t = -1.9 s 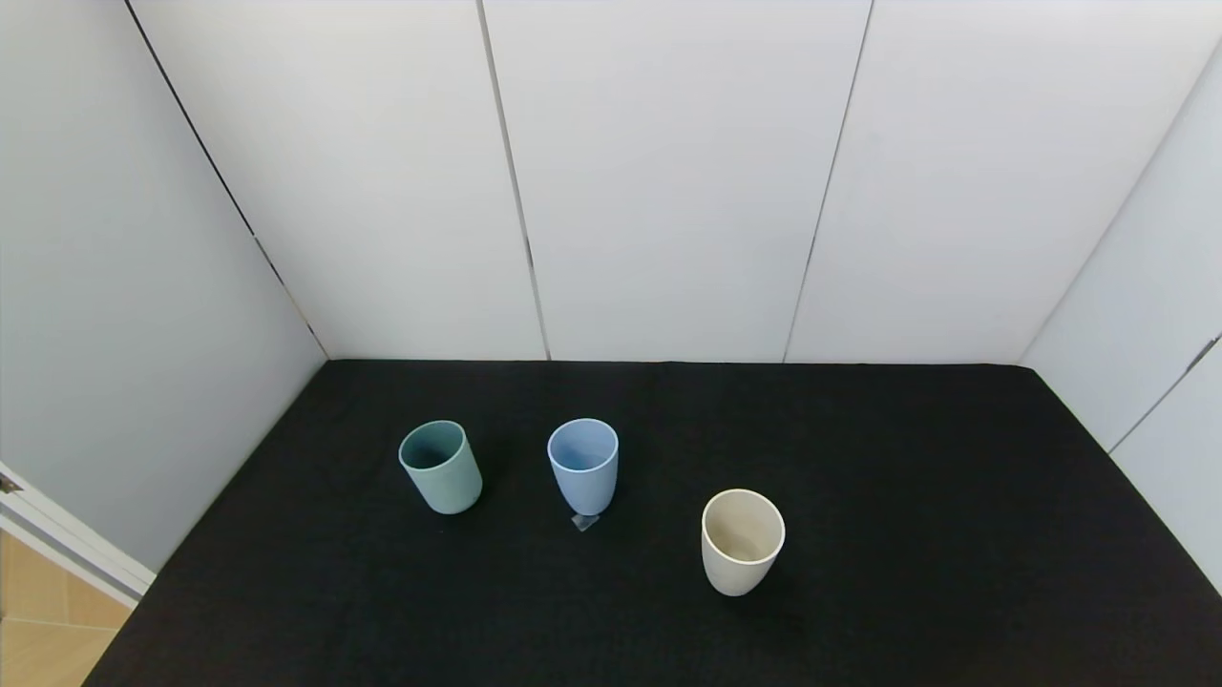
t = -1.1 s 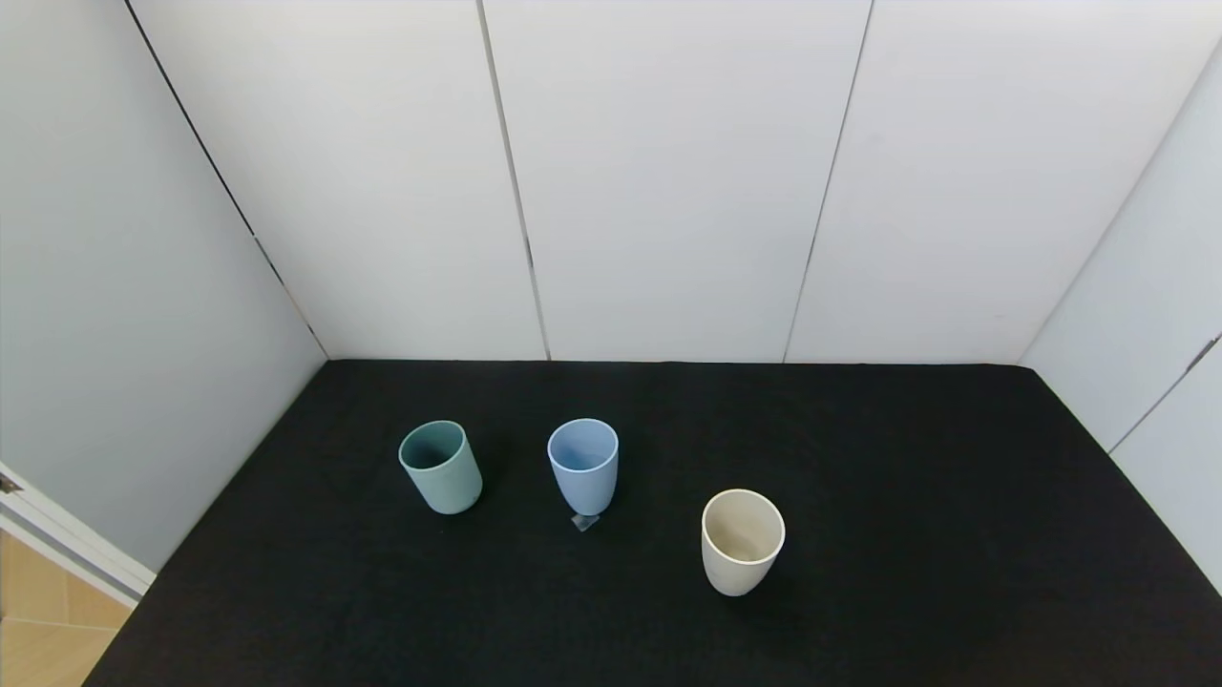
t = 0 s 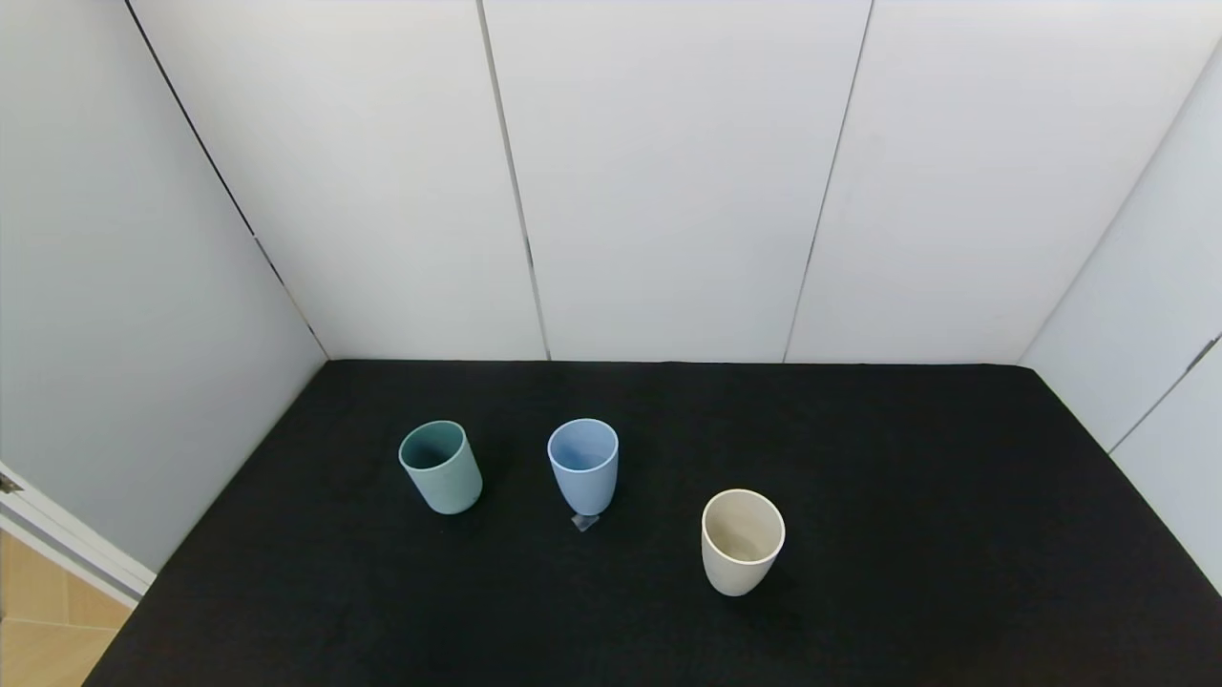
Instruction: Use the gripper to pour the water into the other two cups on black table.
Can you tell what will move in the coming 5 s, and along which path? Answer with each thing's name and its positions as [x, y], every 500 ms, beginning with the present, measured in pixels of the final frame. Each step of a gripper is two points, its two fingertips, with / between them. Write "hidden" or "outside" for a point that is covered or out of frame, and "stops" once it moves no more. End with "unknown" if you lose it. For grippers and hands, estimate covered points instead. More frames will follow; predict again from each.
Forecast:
robot's left gripper: outside [167, 568]/[267, 629] [338, 526]/[424, 591] [479, 521]/[560, 587] [581, 530]/[656, 596] [618, 561]/[691, 633] [643, 548]/[715, 613] [659, 524]/[731, 583] [674, 518]/[744, 574] [685, 525]/[756, 583] [699, 525]/[770, 583]

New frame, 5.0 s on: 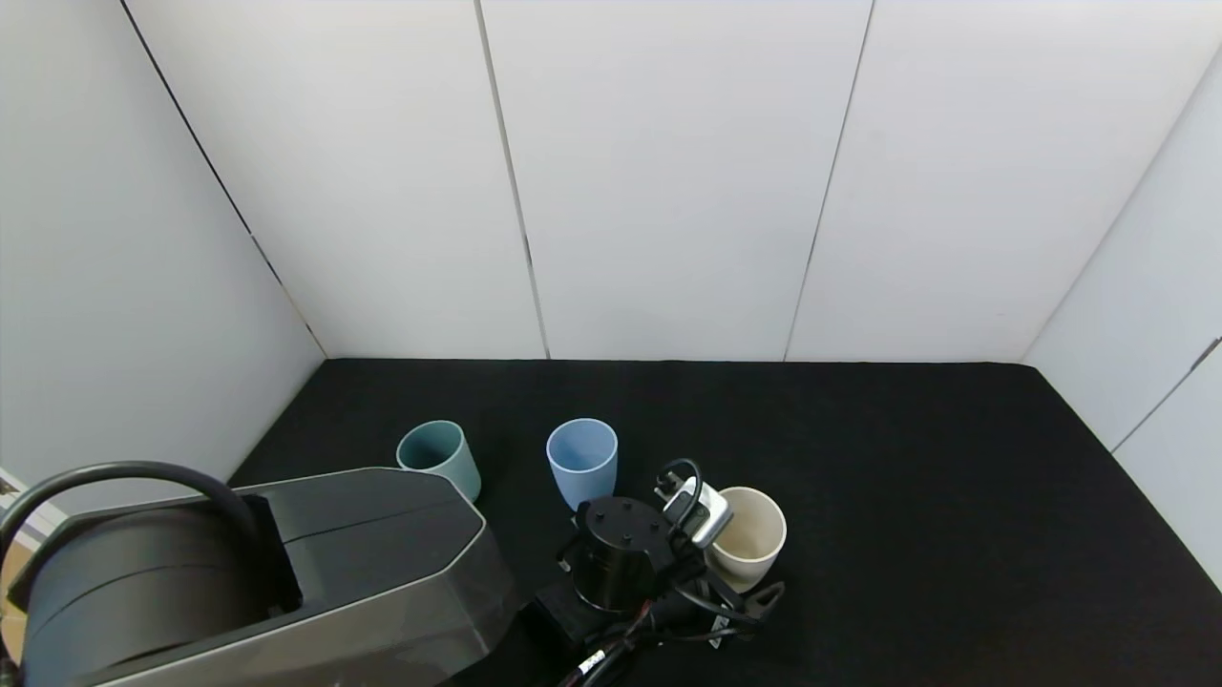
cream plastic cup: [743, 540] [743, 540] [747, 538] [745, 537] [730, 528] [661, 494] [589, 457] [502, 417] [410, 401] [375, 398] [349, 398]
robot's left gripper: [699, 525]/[770, 583] [702, 522]/[772, 580] [715, 523]/[765, 563] [714, 523]/[764, 562] [701, 517]/[752, 558] [639, 487]/[692, 525] [565, 446]/[617, 477] [479, 408]/[532, 431] [385, 394]/[439, 414] [315, 391]/[371, 416] [297, 392]/[348, 426]

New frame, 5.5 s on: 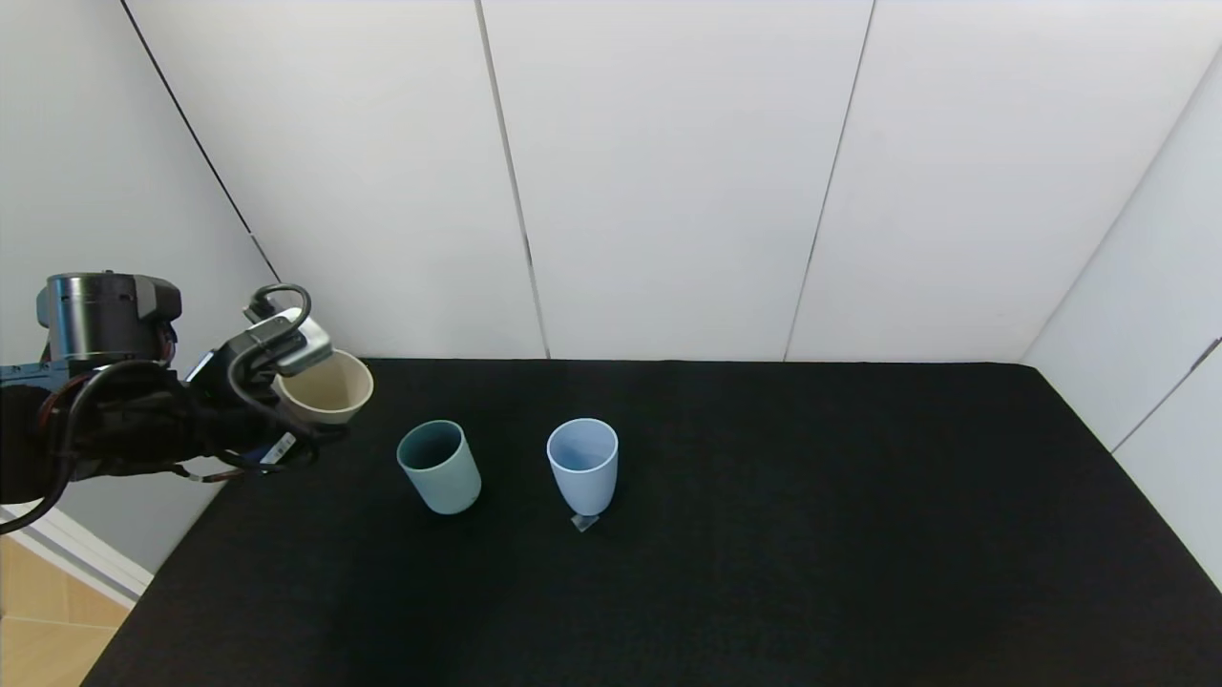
cream plastic cup: [321, 397] [339, 395] [357, 393] [363, 399] [367, 405] [369, 406] [372, 407] [374, 408] [374, 398] [396, 388] [454, 392]
robot's left gripper: [289, 383]/[333, 426] [313, 381]/[352, 428] [325, 383]/[359, 435] [331, 385]/[357, 440] [337, 384]/[355, 442] [336, 379]/[348, 439] [346, 378]/[356, 438] [345, 382]/[358, 442] [342, 382]/[368, 438] [356, 367]/[393, 422] [417, 369]/[453, 426]

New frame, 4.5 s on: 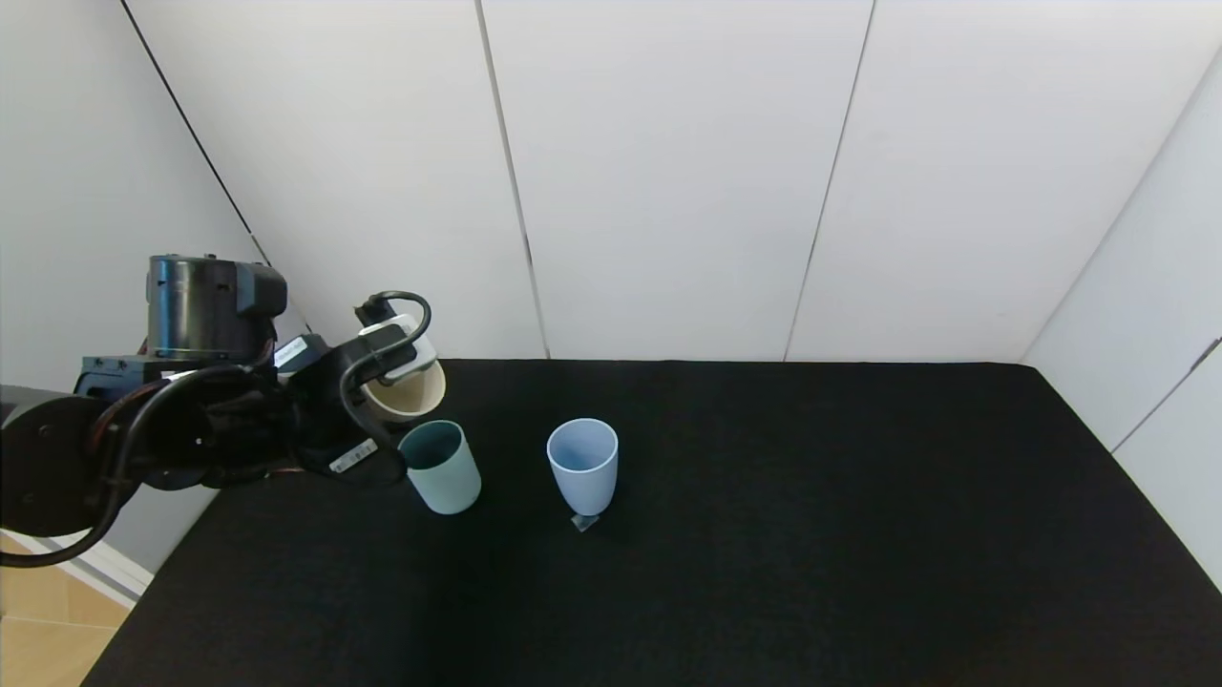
cream plastic cup: [397, 387] [458, 393] [483, 394] [505, 394] [521, 393] [521, 387] [521, 381] [526, 380] [541, 384] stops
robot's left gripper: [359, 366]/[397, 421] [421, 369]/[457, 426] [463, 365]/[497, 421] [487, 367]/[514, 421] [492, 363]/[513, 419] [493, 354]/[511, 411] [493, 341]/[507, 399] [502, 337]/[510, 397] [519, 339]/[518, 399] [521, 337]/[515, 398] [518, 332]/[507, 392]

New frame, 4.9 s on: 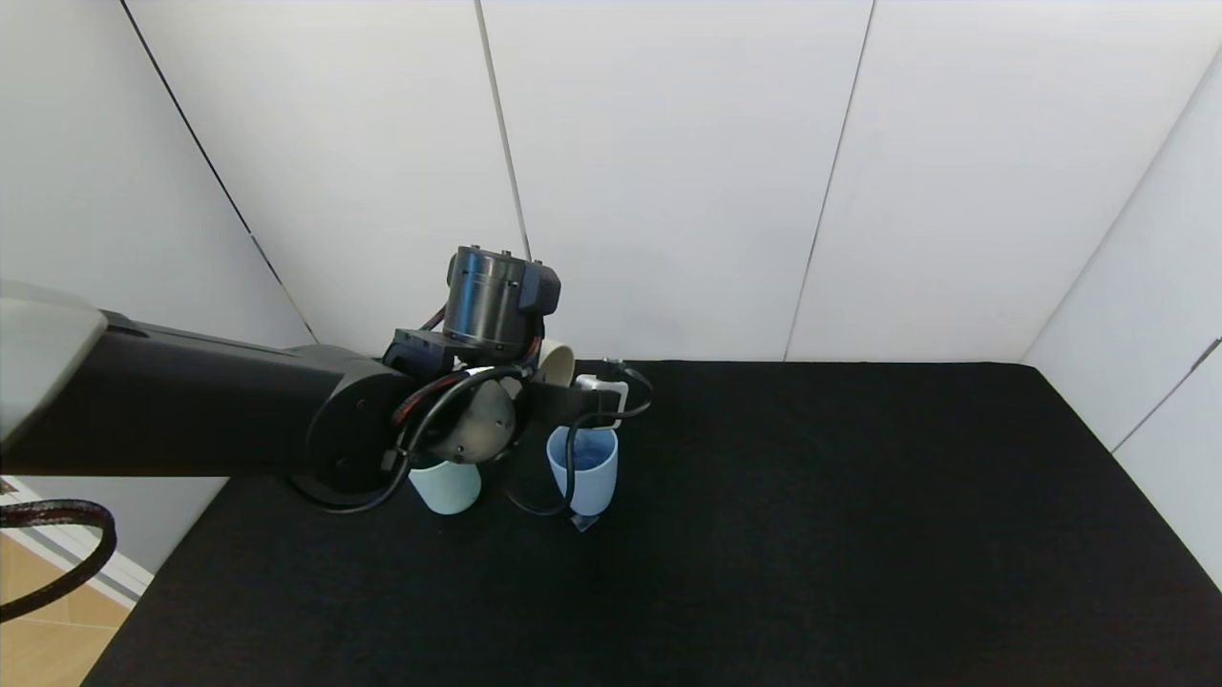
cream plastic cup: [538, 385] [540, 384] [540, 391] [528, 405] [505, 420] [480, 434] [453, 403] [475, 337] [504, 326] [522, 352] [533, 372]
robot's left gripper: [518, 333]/[507, 393] [522, 333]/[510, 394] [513, 349]/[523, 411] [488, 379]/[527, 437] [468, 435]/[537, 469] [455, 425]/[530, 444] [427, 415]/[500, 429] [436, 324]/[501, 327] [489, 324]/[542, 326] [501, 355]/[549, 356] [512, 370]/[557, 371]

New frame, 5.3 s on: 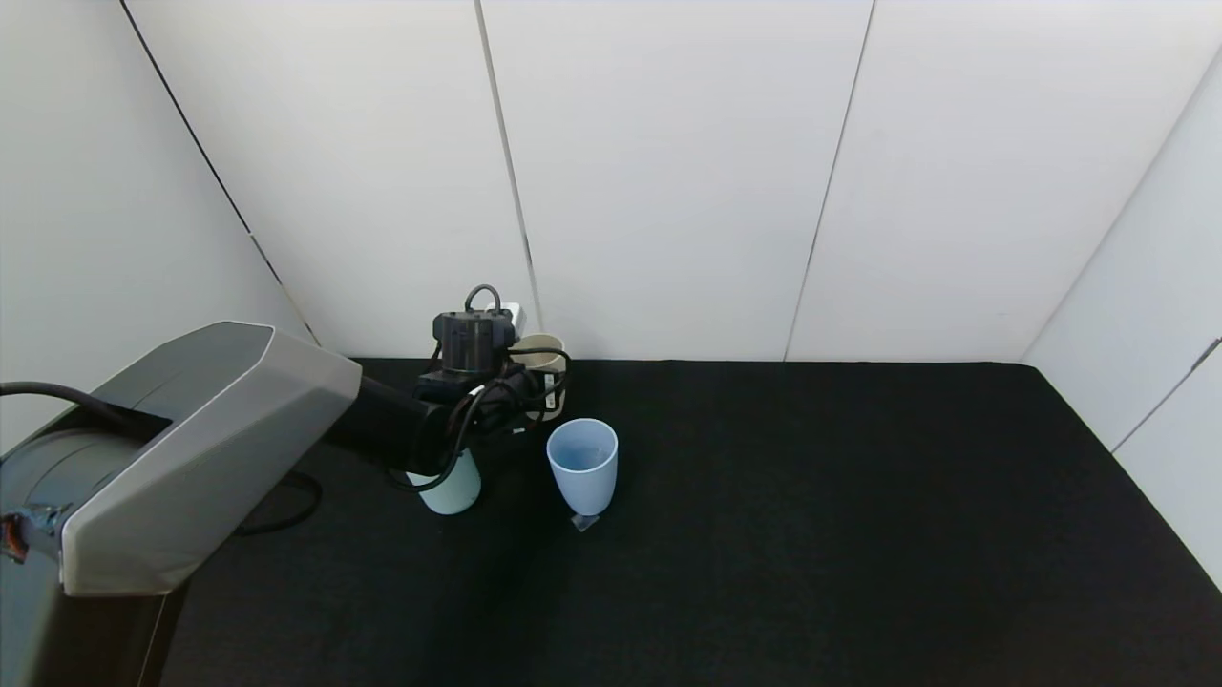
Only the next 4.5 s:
robot's left gripper: [515, 375]/[559, 376] [514, 378]/[558, 379] [514, 380]/[558, 382] [511, 386]/[561, 388] [507, 383]/[565, 385] [491, 347]/[558, 350] [454, 306]/[535, 311] [362, 292]/[467, 298] [173, 332]/[307, 339] outside/[133, 532]

